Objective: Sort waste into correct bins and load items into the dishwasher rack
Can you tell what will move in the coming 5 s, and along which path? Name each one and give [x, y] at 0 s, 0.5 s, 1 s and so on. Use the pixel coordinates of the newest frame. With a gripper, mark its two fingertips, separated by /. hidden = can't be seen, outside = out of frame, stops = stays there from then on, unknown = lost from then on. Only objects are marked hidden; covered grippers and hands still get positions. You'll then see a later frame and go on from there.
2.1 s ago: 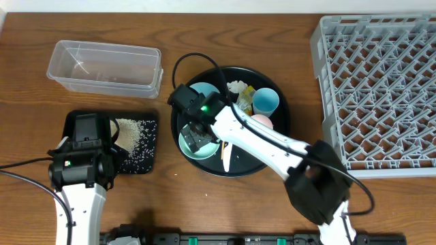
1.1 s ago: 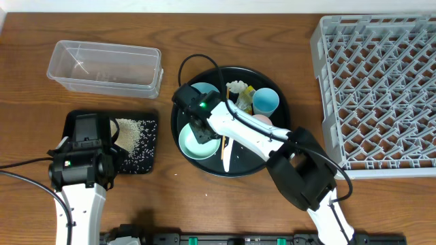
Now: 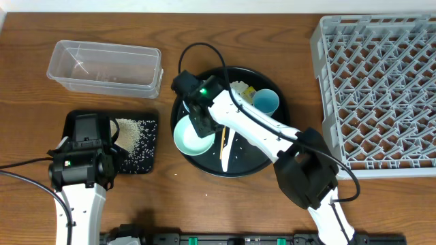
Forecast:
mint green bowl: [194, 135] [196, 135] [202, 137] [202, 137] [202, 137] [202, 137] [207, 125] [223, 101] [324, 68] [381, 63] [379, 54]
right gripper: [203, 136]/[214, 131] [203, 135]/[215, 130] [201, 135]/[215, 128] [188, 143]/[204, 135] [178, 157]/[193, 148] [179, 159]/[192, 150] [189, 144]/[199, 138] [213, 112]/[220, 109] [312, 66]/[314, 69] [375, 58]/[377, 61] [378, 52]/[379, 55]

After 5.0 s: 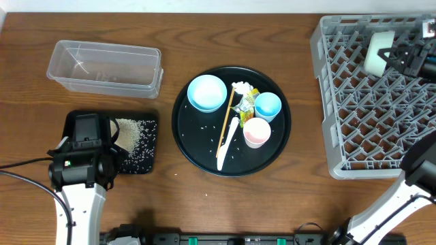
mint green bowl: [379, 54] [381, 54] [379, 56] [376, 58] [378, 59] [381, 59] [382, 61] [384, 64] [387, 72] [387, 83] [387, 83]
right gripper: [378, 52]/[379, 55] [379, 52]/[380, 56] [377, 54]/[378, 58] [374, 56]/[376, 59] [377, 56]/[378, 59] [381, 56]/[383, 59] [383, 58]/[385, 61] [384, 60]/[386, 64] [399, 58]/[401, 66] [401, 52]/[405, 65] [351, 45]/[356, 59]

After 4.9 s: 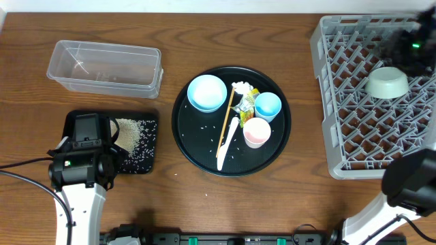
light blue bowl: [207, 93] [207, 93] [207, 93] [207, 93] [207, 93] [206, 93] [213, 82] [295, 37] [387, 26] [435, 42] [430, 48]
right gripper: [373, 44]/[378, 57] [261, 53]/[270, 68] [200, 88]/[213, 99] [192, 104]/[205, 113] [192, 107]/[205, 115] [197, 108]/[204, 113] [202, 89]/[209, 94] [284, 33]/[288, 38] [367, 11]/[369, 15] outside outside

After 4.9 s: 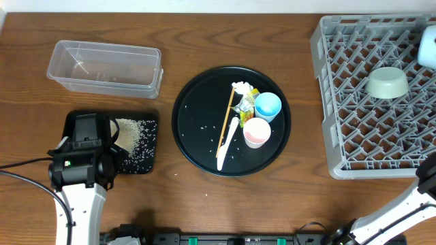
light blue bowl: [431, 48] [426, 51] [425, 55] [432, 58] [435, 57] [434, 52] [429, 48] [435, 53] [435, 56] [435, 71] [435, 74]

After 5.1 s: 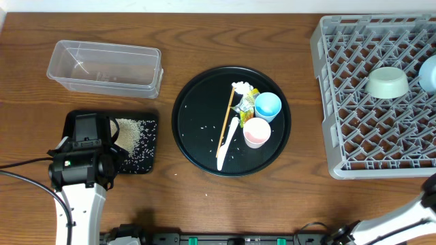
left gripper: [125, 155]/[116, 165] [125, 155]/[116, 165] [125, 155]/[116, 165] [125, 155]/[116, 165] [125, 155]/[116, 165] [125, 155]/[116, 165] [125, 155]/[116, 165] [125, 155]/[116, 165] [125, 155]/[116, 165] [160, 124]/[157, 138] [195, 93]/[198, 111]
right gripper: outside [364, 27]/[371, 45] [276, 70]/[281, 95] [258, 78]/[262, 105] [251, 75]/[255, 103] [221, 77]/[228, 104] [225, 67]/[231, 93] [253, 49]/[254, 75] [285, 50]/[281, 76] stops

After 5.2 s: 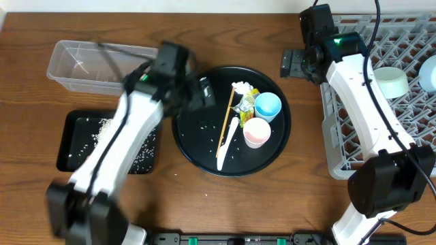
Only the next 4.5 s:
left gripper: [207, 82]/[212, 102] [229, 80]/[232, 98] [242, 86]/[244, 104] [241, 87]/[243, 103] [241, 89]/[240, 104] [243, 90]/[237, 106] [246, 91]/[234, 107] [249, 92]/[233, 109] [251, 93]/[235, 111] [254, 95]/[237, 110]

